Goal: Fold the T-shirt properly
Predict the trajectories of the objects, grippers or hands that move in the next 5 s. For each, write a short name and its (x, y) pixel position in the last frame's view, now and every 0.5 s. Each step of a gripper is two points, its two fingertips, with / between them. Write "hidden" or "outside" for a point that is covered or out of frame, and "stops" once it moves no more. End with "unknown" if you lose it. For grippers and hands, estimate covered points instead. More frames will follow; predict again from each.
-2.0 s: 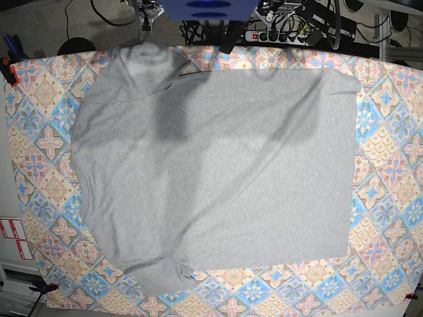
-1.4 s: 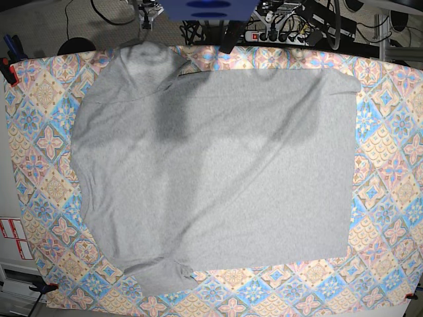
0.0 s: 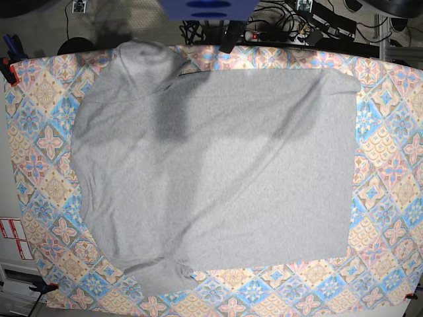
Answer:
robot's left gripper: outside (300, 20)/(299, 20) (330, 48)/(323, 50) (345, 60)/(339, 64) (339, 72)/(333, 77) (326, 71)/(321, 75) (323, 78)/(322, 79) (321, 74)/(321, 74) stops
robot's right gripper: outside (68, 13)/(68, 13) (62, 40)/(62, 40) (61, 44)/(61, 44) (61, 44)/(61, 44) (62, 41)/(61, 41) (62, 45)/(62, 45) (85, 47)/(77, 48) (108, 69)/(99, 70) (114, 68)/(104, 65) (116, 61)/(106, 58)

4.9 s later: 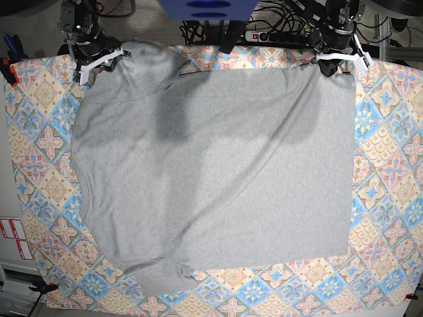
grey T-shirt: (209, 166) (209, 166) (209, 166) (209, 166) (207, 170) (205, 175) (203, 180) (206, 187) stops
robot's left gripper: (322, 74)/(321, 74) (321, 74)/(321, 74) (321, 74)/(321, 74) (321, 73)/(321, 74) (316, 61)/(315, 61) (326, 88)/(325, 89) (330, 134)/(329, 135) (330, 156)/(329, 156) (331, 166)/(330, 166) (328, 158)/(321, 161) (339, 125)/(334, 130)
robot's right gripper: (116, 61)/(106, 58) (126, 63)/(115, 61) (124, 67)/(122, 67) (123, 70)/(123, 70) (95, 60)/(94, 59) (89, 63)/(88, 63) (86, 125)/(85, 125) (89, 154)/(88, 154) (95, 168)/(95, 167) (98, 165)/(88, 160) (83, 132)/(74, 127)

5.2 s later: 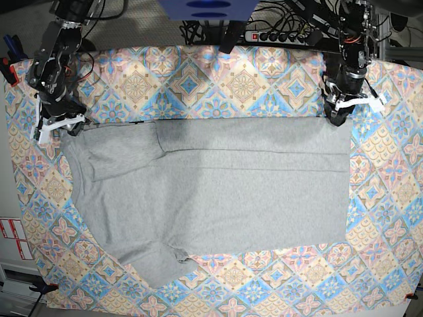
grey T-shirt: (205, 189) (205, 189) (205, 189) (205, 189) (205, 189) (203, 185) (195, 161) (187, 133) stops
robot's left gripper: (334, 119)/(331, 125) (333, 119)/(332, 126) (328, 130)/(328, 137) (322, 139)/(322, 140) (323, 139)/(322, 139) (322, 135)/(322, 136) (317, 113)/(316, 114) (313, 79)/(312, 80) (310, 71)/(309, 75) (320, 66)/(317, 76) (345, 94)/(342, 104)
robot's right gripper: (82, 128)/(73, 122) (86, 125)/(76, 120) (89, 125)/(80, 119) (95, 114)/(88, 106) (101, 136)/(92, 124) (98, 136)/(96, 131) (80, 103)/(79, 100) (73, 74)/(71, 72) (74, 74)/(70, 66) (60, 72)/(56, 63) (43, 75)/(40, 65)

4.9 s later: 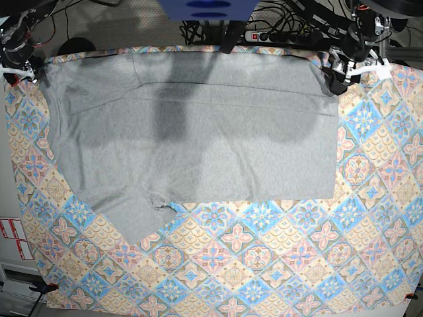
robot's left gripper: (334, 85)/(331, 95) (356, 145)/(351, 154) (348, 174)/(339, 182) (336, 183)/(326, 190) (325, 180)/(315, 187) (322, 178)/(321, 178) (317, 173)/(315, 173) (317, 165)/(315, 166) (326, 153)/(325, 154) stops
robot's right gripper: (43, 74)/(39, 64) (66, 121)/(59, 113) (83, 163)/(72, 159) (83, 163)/(73, 159) (83, 164)/(73, 159) (84, 164)/(73, 159) (78, 158)/(67, 154) (69, 170)/(58, 170) (72, 179)/(56, 179) (75, 175)/(59, 174) (85, 168)/(70, 167)

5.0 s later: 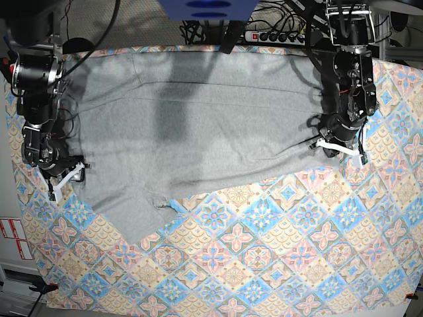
grey T-shirt: (182, 125) (182, 125) (181, 125) (182, 109) (180, 101) (180, 98) stops
robot's left gripper: (325, 153)/(324, 153) (325, 153)/(323, 154) (325, 152)/(324, 152) (333, 134)/(331, 134) (332, 119)/(331, 120) (324, 98)/(323, 98) (327, 97)/(320, 100) (327, 97)/(320, 100) (327, 100)/(320, 103) (328, 105)/(320, 107) (326, 105)/(319, 108)
robot's right gripper: (85, 168)/(70, 167) (89, 168)/(87, 168) (73, 176)/(72, 176) (54, 150)/(53, 150) (50, 132)/(48, 133) (48, 121)/(47, 121) (51, 130)/(40, 131) (57, 162)/(44, 163) (86, 142)/(74, 147) (69, 119)/(57, 123) (80, 150)/(68, 155)

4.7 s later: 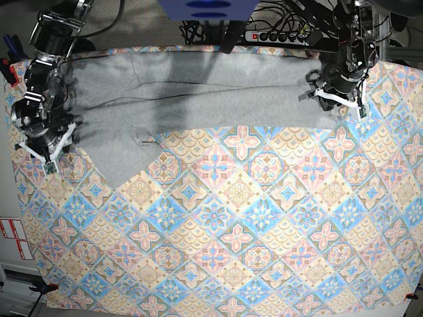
robot's left gripper: (328, 105)/(321, 107) (327, 104)/(320, 108) (333, 104)/(327, 107) (338, 103)/(332, 106) (337, 104)/(331, 107) (337, 104)/(330, 107) (339, 103)/(328, 108) (350, 103)/(340, 109) (340, 107)/(328, 112) (338, 103)/(325, 105) (348, 100)/(327, 103)
robot's right gripper: (67, 140)/(54, 144) (103, 156)/(90, 161) (110, 157)/(94, 162) (105, 159)/(104, 159) (63, 133)/(62, 133) (65, 97)/(65, 97) (65, 81)/(59, 84) (76, 94)/(63, 99) (95, 100)/(84, 105) (98, 105)/(87, 110) (97, 105)/(87, 110)

